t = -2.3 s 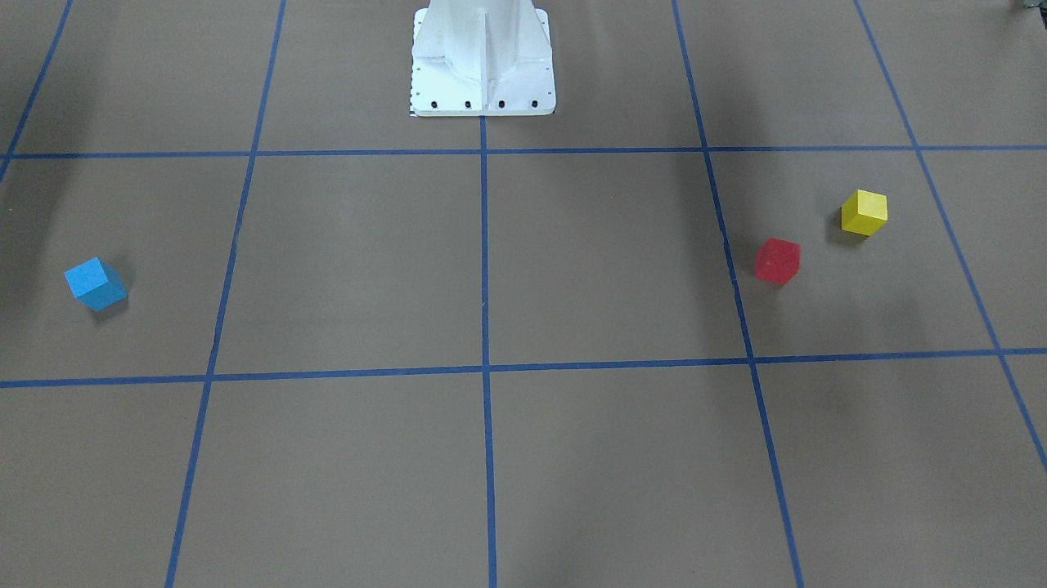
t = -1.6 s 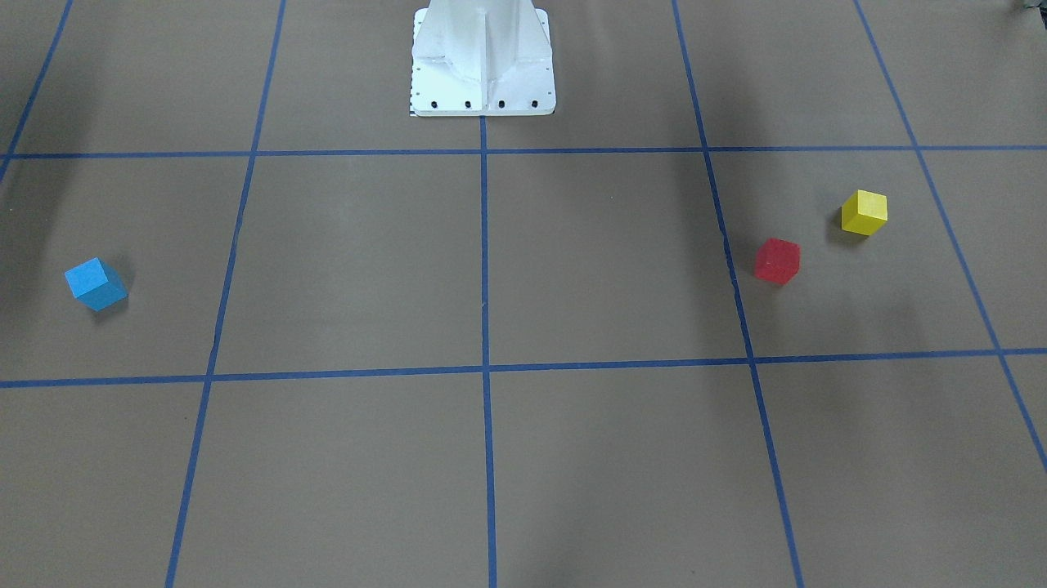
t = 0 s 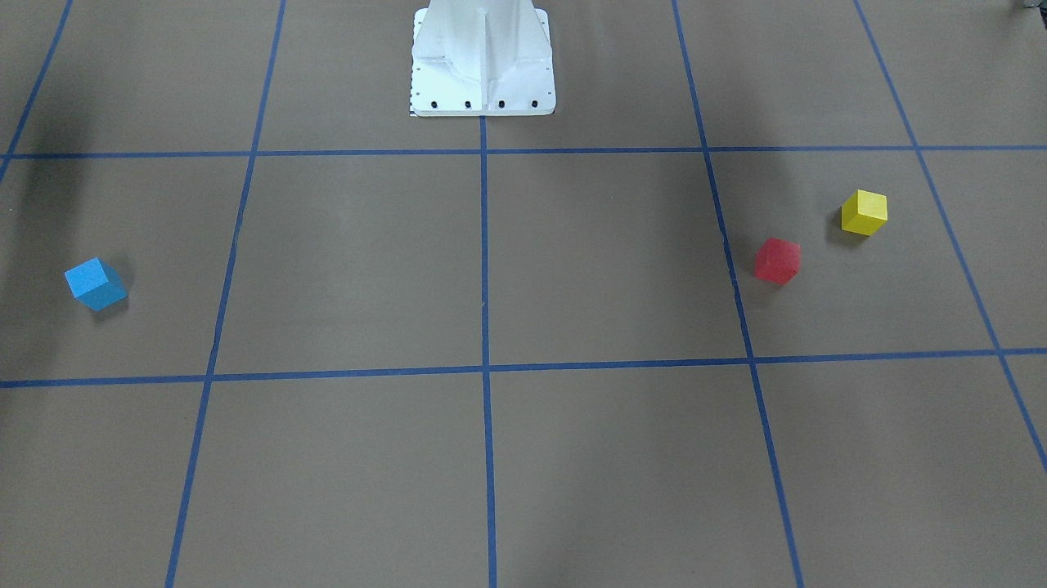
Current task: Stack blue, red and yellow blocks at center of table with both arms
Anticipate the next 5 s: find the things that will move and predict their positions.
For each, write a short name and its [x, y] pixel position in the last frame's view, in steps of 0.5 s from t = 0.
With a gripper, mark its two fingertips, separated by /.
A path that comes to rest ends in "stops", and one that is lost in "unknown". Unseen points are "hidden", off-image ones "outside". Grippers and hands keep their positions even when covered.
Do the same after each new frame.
blue block: [97, 284] [97, 284] [97, 284] [97, 284] [118, 296] [142, 310] [205, 316] [335, 310] [452, 302] [475, 288] [487, 279]
robot's right gripper: outside [22, 228]/outside [93, 251]/[29, 276] [118, 271]/[57, 297] [119, 278]/[72, 298] [138, 293]/[105, 309] [210, 324]/[174, 339] [358, 319]/[322, 325] [477, 306]/[443, 307] [504, 291]/[472, 291] [515, 289]/[464, 291]

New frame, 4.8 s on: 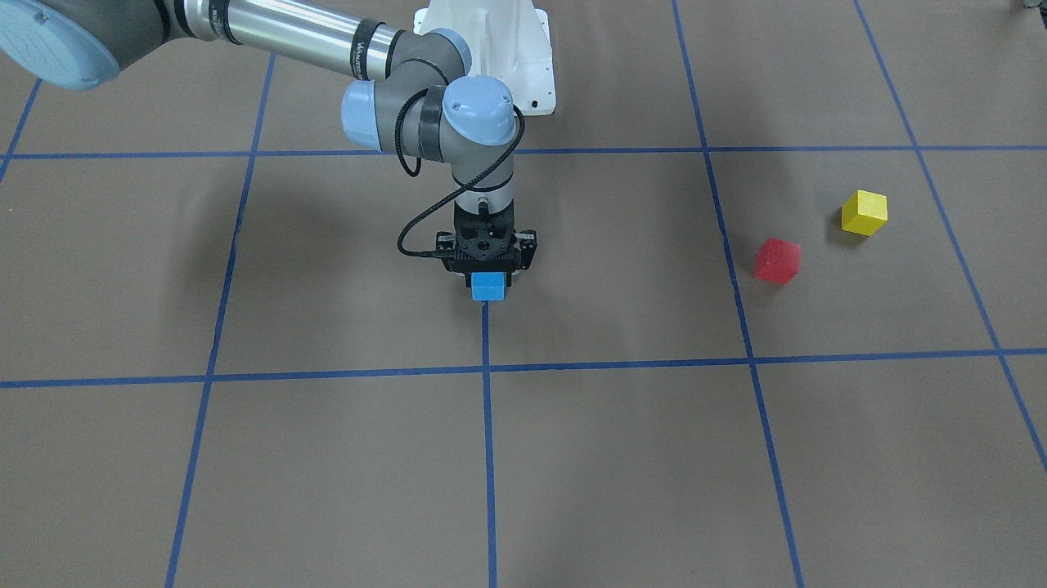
red block: [777, 261] [777, 261] [777, 261] [777, 261] [777, 261] [777, 261] [776, 260] [758, 248] [731, 238] [626, 245] [570, 250]
robot's left gripper: outside outside outside [967, 223]/[905, 211] [827, 253]/[770, 246] [811, 268]/[756, 261] [803, 276]/[749, 270] [784, 271]/[752, 266] [744, 254]/[709, 249] [643, 263]/[606, 264] [551, 271]/[514, 274]
robot's right gripper: [507, 288]/[471, 289] [500, 310]/[437, 313] [367, 352]/[289, 365] [121, 358]/[32, 388] outside outside outside outside outside outside outside

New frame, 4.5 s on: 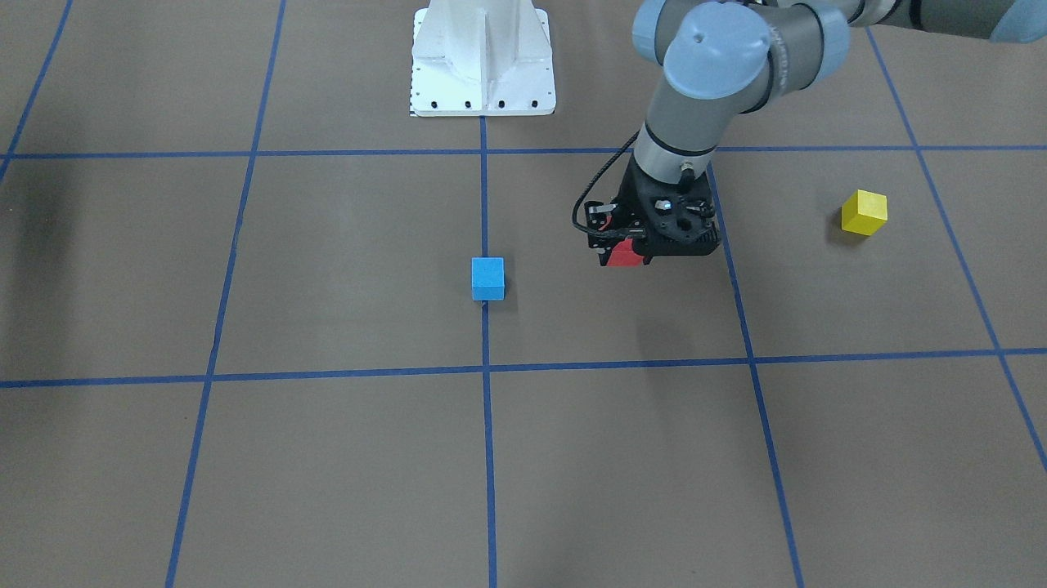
red block: [625, 245] [569, 250] [513, 255] [484, 258] [486, 259] stops
robot's left gripper: [642, 263]/[605, 264] [550, 271]/[513, 274] [502, 272]/[467, 276] [503, 278]/[468, 281] [505, 279]/[470, 282] [505, 281]/[470, 283] [505, 282]/[470, 284] [510, 284]/[475, 286] [508, 283]/[473, 285] [508, 283]/[473, 285] [516, 283]/[459, 285]

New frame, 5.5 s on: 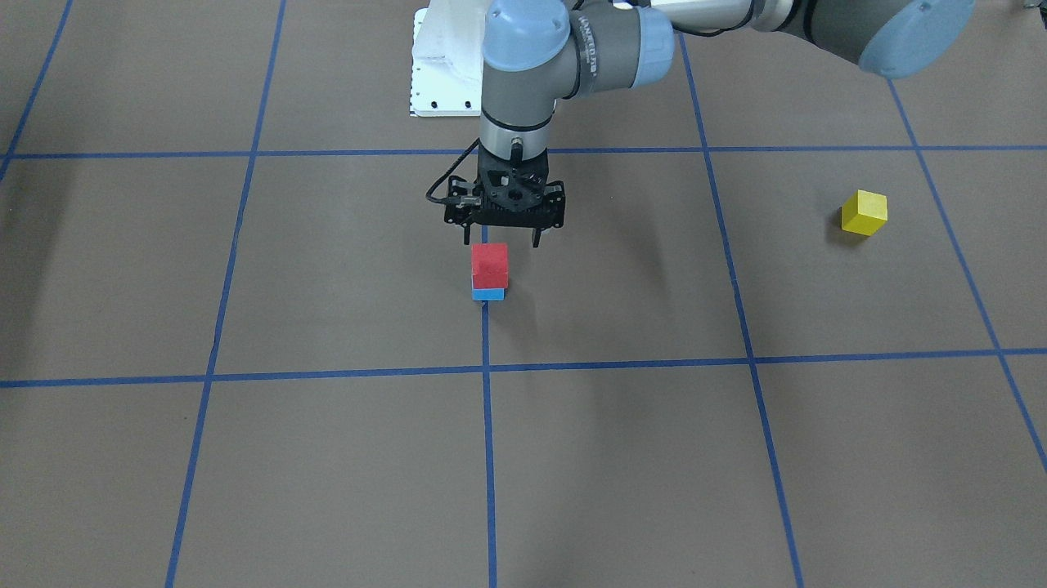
yellow block: [864, 212] [864, 212] [864, 212] [864, 212] [864, 212] [864, 212] [855, 215] [841, 220] [827, 225] [773, 243] [673, 252]
robot's left gripper: [533, 248]/[471, 246] [680, 212]/[616, 202] [853, 202]/[788, 187] [926, 206]/[867, 193] [923, 220]/[871, 212] [910, 217]/[860, 208] [887, 216]/[837, 206] [876, 218]/[833, 208] [853, 220]/[824, 213] [789, 249]/[758, 243] [668, 253]/[634, 250]

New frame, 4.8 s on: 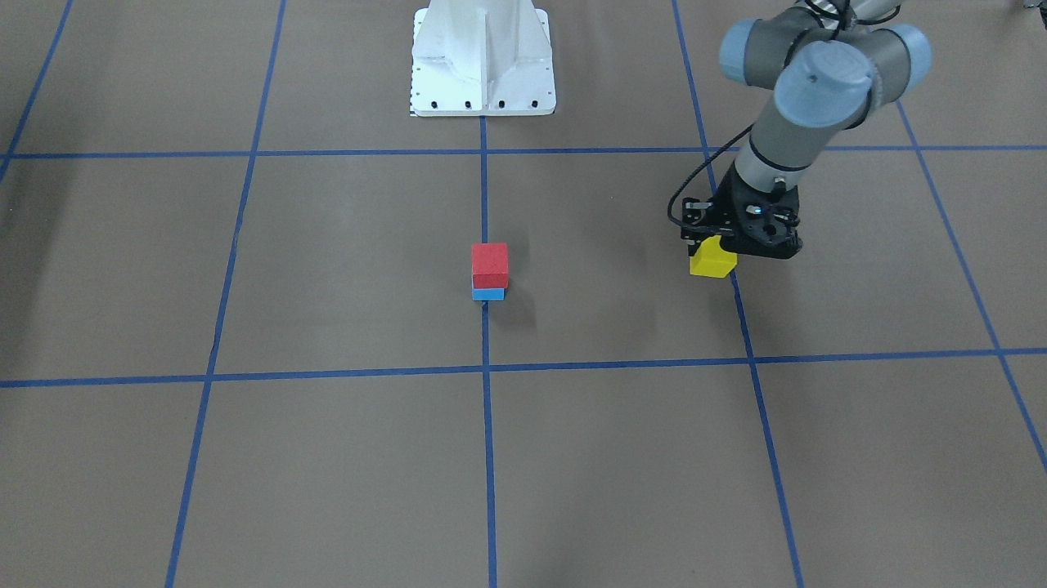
yellow block: [713, 255] [617, 248] [520, 242] [494, 240] stops
robot's left gripper: [727, 258]/[694, 254] [589, 253]/[553, 253] [521, 250]/[485, 252] [503, 239]/[467, 240] [505, 242]/[470, 243] [508, 246]/[472, 247] [511, 248]/[471, 250] [517, 242]/[454, 243] [568, 220]/[501, 218] [751, 189]/[680, 179] [990, 180]/[910, 170]

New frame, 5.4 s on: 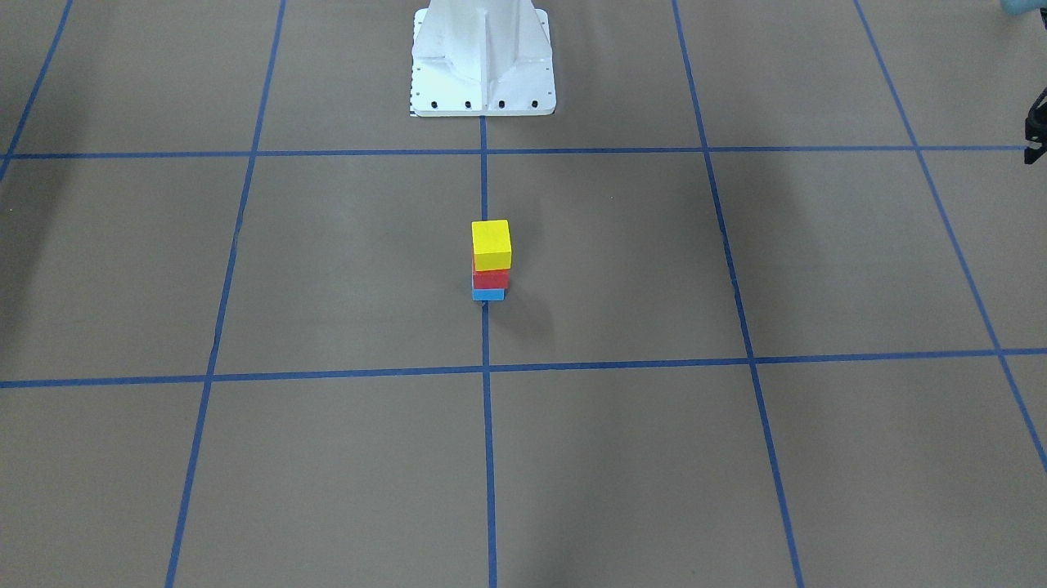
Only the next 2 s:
robot's left gripper: outside/[1028, 156] outside outside outside outside

